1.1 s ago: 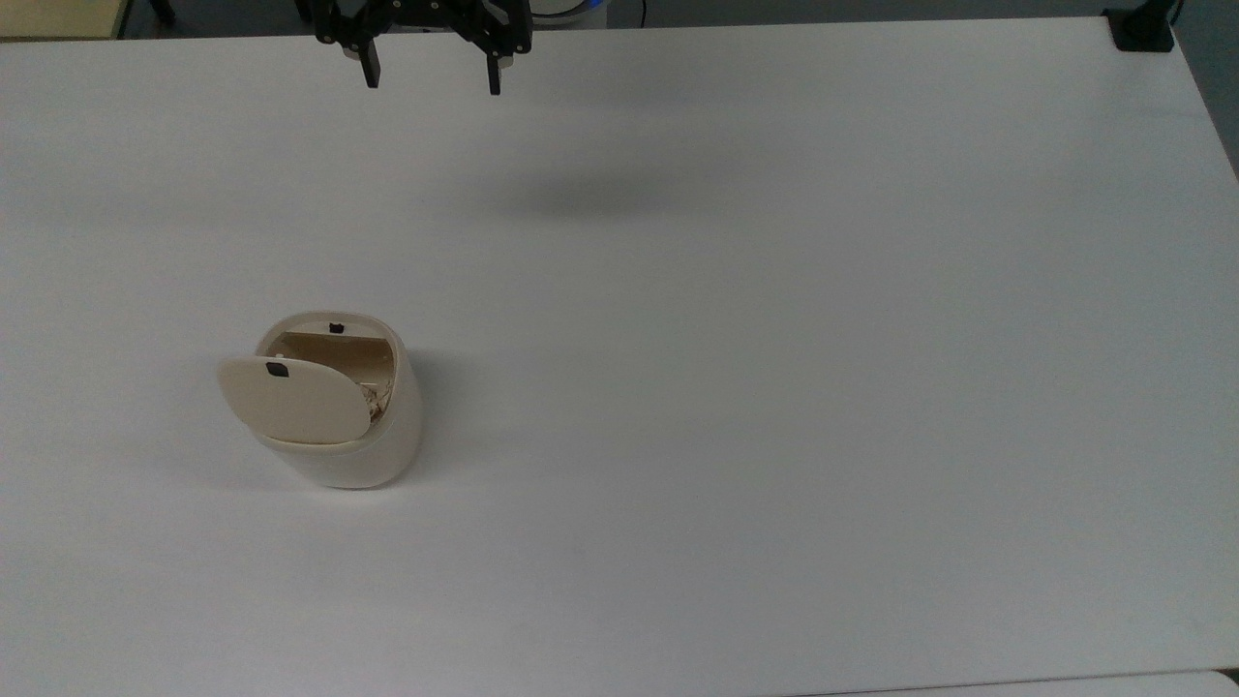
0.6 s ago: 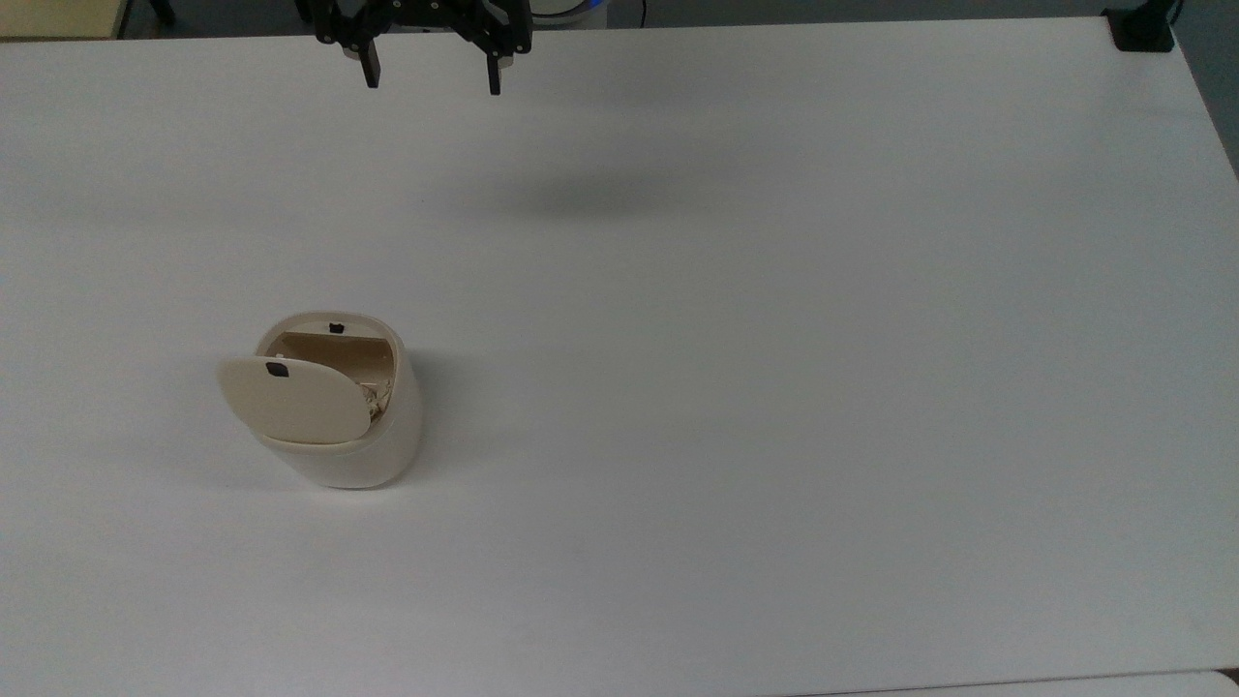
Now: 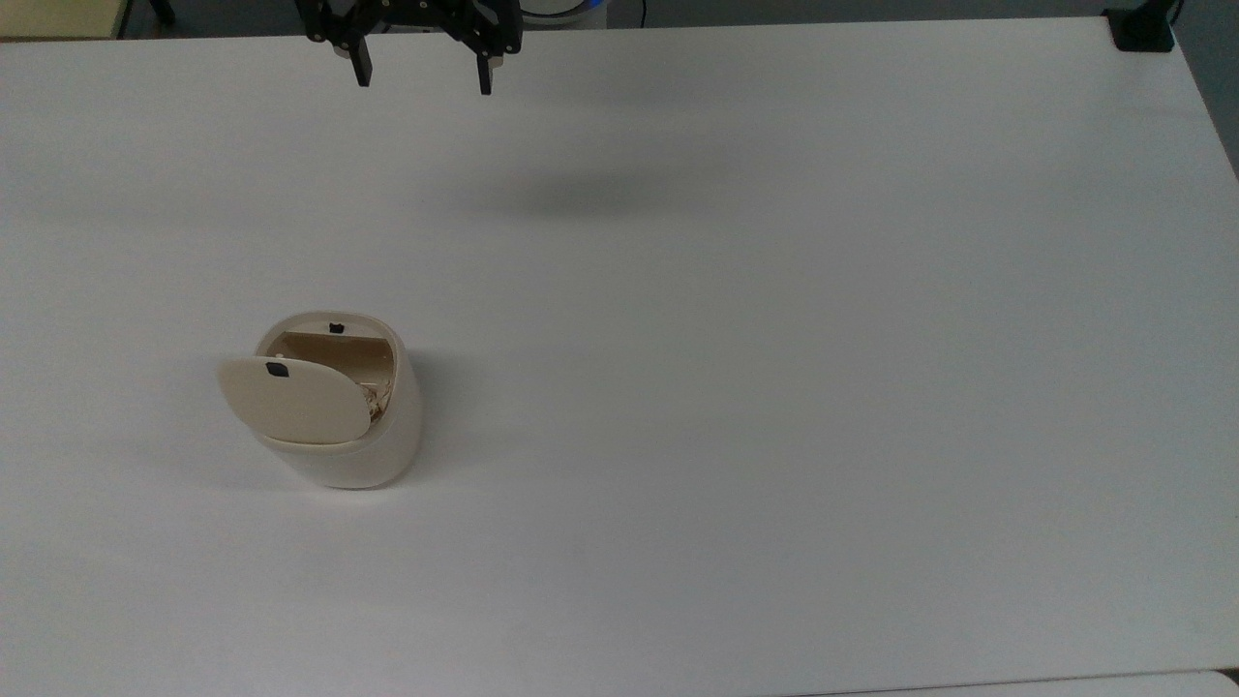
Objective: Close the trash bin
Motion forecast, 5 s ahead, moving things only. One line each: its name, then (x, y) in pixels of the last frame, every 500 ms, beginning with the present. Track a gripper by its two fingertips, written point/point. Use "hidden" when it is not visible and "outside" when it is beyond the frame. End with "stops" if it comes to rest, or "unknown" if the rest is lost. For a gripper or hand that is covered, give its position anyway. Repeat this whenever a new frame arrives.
beige trash bin lid: (294, 399) (294, 399) (294, 399) (294, 399) (294, 399) (294, 399) (294, 399) (296, 396) (302, 388) (308, 381) (318, 378)
gripper: (373, 82)/(482, 88) (372, 83)/(480, 94) (334, 121)/(402, 163) (301, 182)/(311, 205) (294, 318)/(294, 319) (267, 370)/(267, 370) (260, 386)/(260, 387) (248, 384)/(248, 385) (261, 369)/(261, 370) (290, 353)/(291, 353) (335, 342)/(336, 343)

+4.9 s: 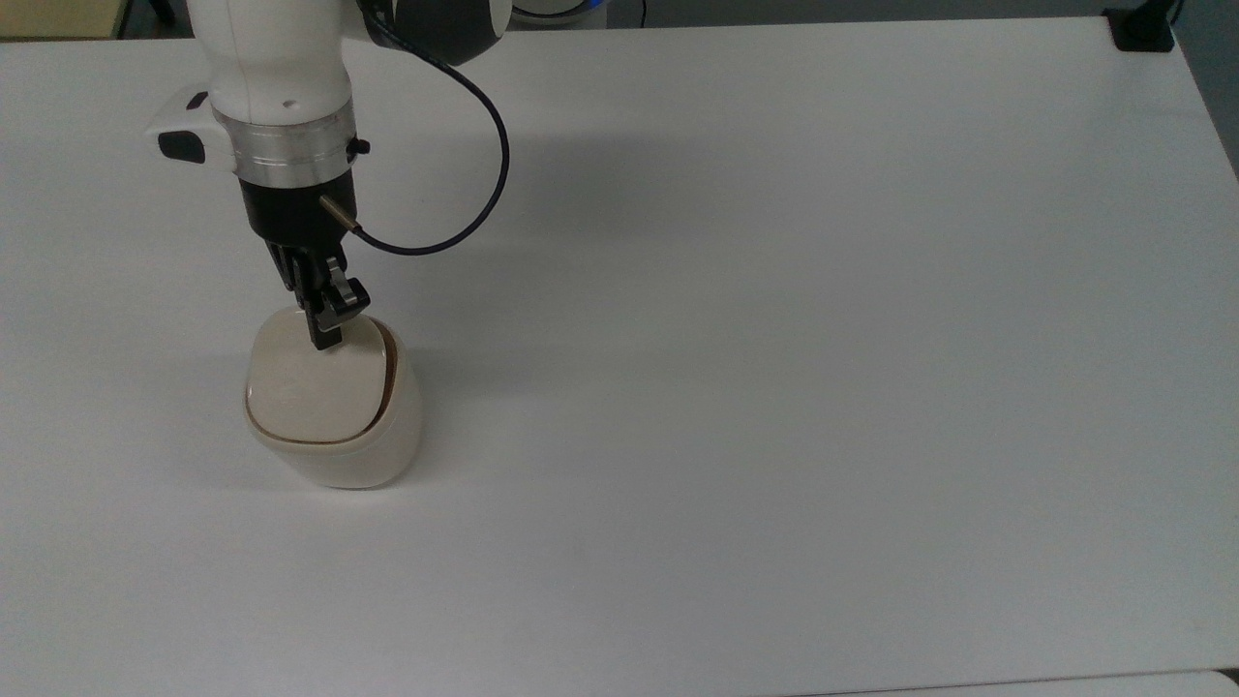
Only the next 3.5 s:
gripper: (328, 344)/(329, 345) (348, 341)/(349, 342) (350, 343)/(350, 343) (346, 339)/(347, 340) (348, 228)/(350, 230) (391, 79)/(436, 113) (386, 50)/(484, 74) (359, 62)/(470, 67)

